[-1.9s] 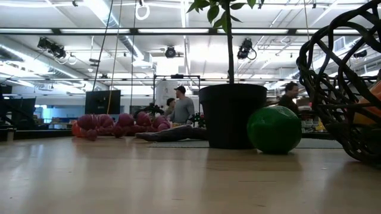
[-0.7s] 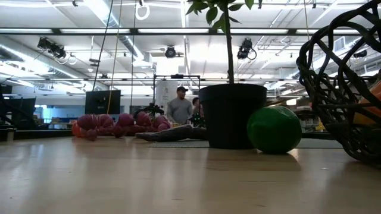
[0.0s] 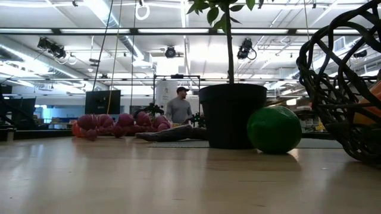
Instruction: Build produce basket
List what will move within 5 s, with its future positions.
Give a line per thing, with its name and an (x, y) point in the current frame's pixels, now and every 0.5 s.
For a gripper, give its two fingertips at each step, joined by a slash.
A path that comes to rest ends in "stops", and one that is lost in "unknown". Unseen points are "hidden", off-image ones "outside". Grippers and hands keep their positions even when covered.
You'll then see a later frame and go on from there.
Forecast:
robot's left gripper: outside outside outside outside outside outside (26, 6)/outside outside outside outside outside

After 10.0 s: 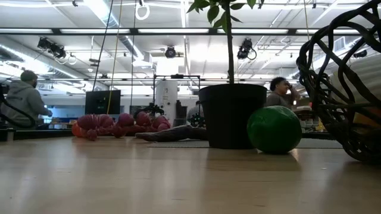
robot's left gripper: outside outside outside outside outside (111, 16)/outside (129, 70)/(138, 62) (146, 96)/(156, 87) (147, 120)/(157, 112) (154, 136)/(165, 129) (154, 142)/(163, 137)

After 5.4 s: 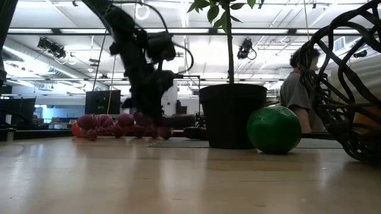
purple sweet potato: (167, 121) (165, 51) (160, 3) hidden hidden hidden hidden hidden hidden hidden hidden
robot's left gripper: (157, 123)/(159, 122) (159, 54)/(161, 52) outside outside outside outside outside outside outside outside outside

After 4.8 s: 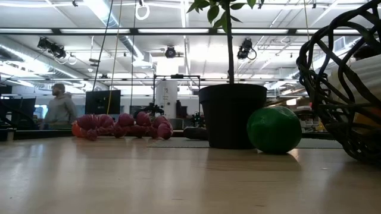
robot's left gripper: outside outside (119, 4)/outside (107, 46)/(115, 39) (90, 83)/(99, 78) (86, 101)/(95, 100) (90, 102)/(101, 103) (87, 111)/(102, 111) (83, 120)/(101, 124) (75, 118)/(93, 124) (72, 124)/(89, 131)

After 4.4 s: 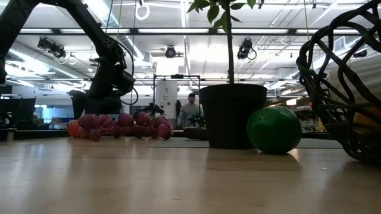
red tomato: (77, 129) hidden hidden hidden hidden (85, 128) (80, 123) (93, 97) hidden hidden hidden
robot's left gripper: (76, 119)/(94, 124) (70, 123)/(88, 130) (77, 123)/(92, 128) (84, 121)/(99, 127) (94, 116)/(108, 121) (89, 123)/(104, 129) (81, 122)/(93, 127) (94, 102)/(104, 105) (127, 47)/(140, 41) outside outside

